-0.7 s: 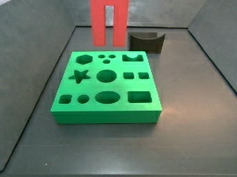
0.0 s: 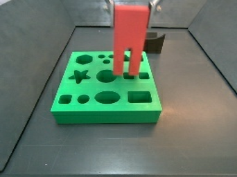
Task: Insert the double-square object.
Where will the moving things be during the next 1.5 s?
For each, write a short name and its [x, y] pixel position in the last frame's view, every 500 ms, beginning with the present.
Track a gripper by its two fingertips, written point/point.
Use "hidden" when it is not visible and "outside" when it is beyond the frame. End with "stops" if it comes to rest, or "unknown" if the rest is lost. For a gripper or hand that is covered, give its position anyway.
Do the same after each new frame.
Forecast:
red double-square peg: [130, 37] [137, 42] [143, 50] [147, 59]
green block with shaped holes: [107, 86] [107, 86] [109, 87] [113, 87]
robot gripper: [112, 27]/[149, 28] [120, 31]/[156, 32] [127, 41]/[162, 42] [132, 51]/[166, 52]

